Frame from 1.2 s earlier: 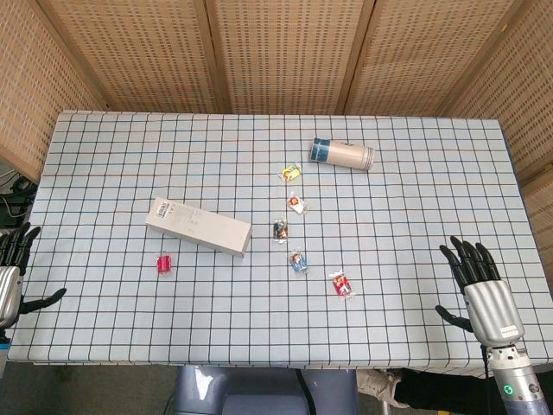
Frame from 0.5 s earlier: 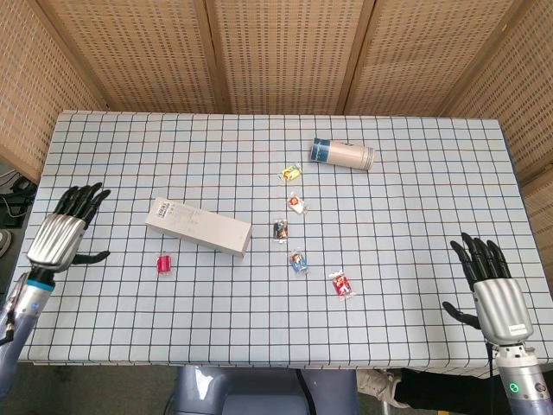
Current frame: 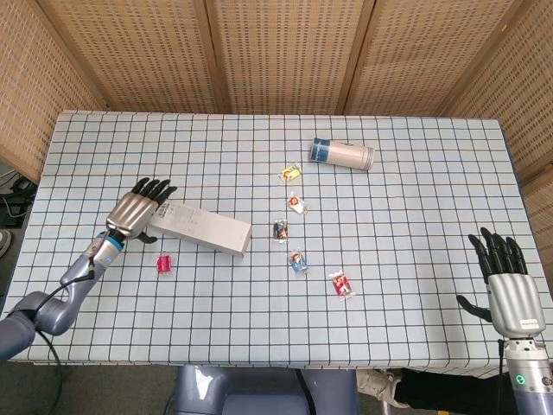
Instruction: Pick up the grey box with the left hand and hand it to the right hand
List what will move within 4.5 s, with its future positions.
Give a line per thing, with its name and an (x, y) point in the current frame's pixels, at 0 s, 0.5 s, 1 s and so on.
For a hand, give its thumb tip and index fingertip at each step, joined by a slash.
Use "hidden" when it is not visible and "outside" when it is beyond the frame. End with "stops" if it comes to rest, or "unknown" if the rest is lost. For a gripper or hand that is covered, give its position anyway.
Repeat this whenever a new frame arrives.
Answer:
grey box: (199, 227) (199, 227) (210, 223) (257, 218) (297, 222) (306, 225) (308, 227) (307, 226) (309, 222) (317, 223)
left robot hand: (156, 239)/(176, 188) (176, 238)/(190, 203) (187, 237)/(196, 201) (227, 234)/(237, 195) (264, 237)/(276, 195) (277, 241)/(286, 198) (281, 244)/(289, 201) (281, 245)/(291, 199) (261, 240)/(272, 177) (200, 225)/(200, 156)
right robot hand: (457, 297)/(469, 235) (459, 295)/(471, 233) (451, 296)/(462, 234) (406, 292)/(402, 227) (364, 280)/(344, 214) (336, 268)/(318, 204) (334, 258)/(322, 203) (335, 250)/(329, 203) (342, 245)/(334, 199) (350, 246)/(341, 201)

